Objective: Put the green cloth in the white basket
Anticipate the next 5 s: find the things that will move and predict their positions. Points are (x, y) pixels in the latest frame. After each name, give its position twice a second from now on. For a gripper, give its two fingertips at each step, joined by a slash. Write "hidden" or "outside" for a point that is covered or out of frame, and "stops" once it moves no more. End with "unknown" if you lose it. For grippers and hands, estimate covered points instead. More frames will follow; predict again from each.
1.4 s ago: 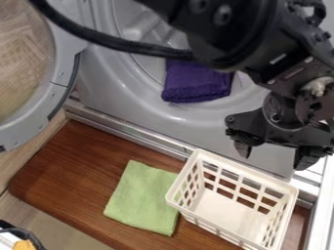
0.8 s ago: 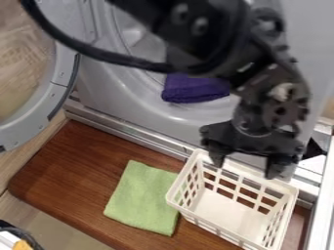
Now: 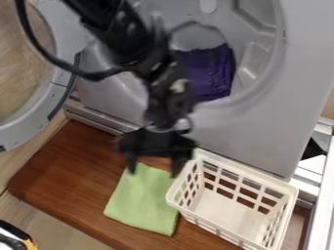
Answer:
green cloth: (145, 197) (145, 197) (146, 196) (147, 195) (149, 194) (151, 185) (155, 170) (159, 156) (179, 156) (223, 177) (268, 198)
white plastic basket: (232, 202) (232, 202) (234, 202) (240, 203) (246, 203) (249, 202) (252, 202) (255, 202) stops
black robot gripper: (131, 173)/(174, 177) (117, 193)/(157, 195) (123, 201)/(160, 202) (135, 203)/(163, 204) (145, 202)/(161, 203) (150, 192)/(162, 192) (155, 176)/(166, 176) (160, 159)/(171, 160) (179, 159)/(191, 160) (220, 182)/(232, 184) (261, 205)/(272, 209)

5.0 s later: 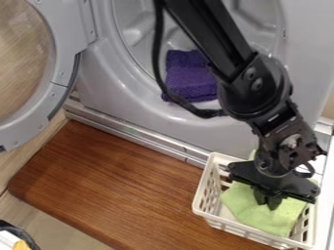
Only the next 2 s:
green cloth: (268, 198) (259, 202) (250, 206) stops
black robot gripper: (261, 205)/(272, 209) (248, 211)/(270, 218) (234, 217)/(268, 228) (231, 199)/(274, 212) (224, 174)/(274, 187)

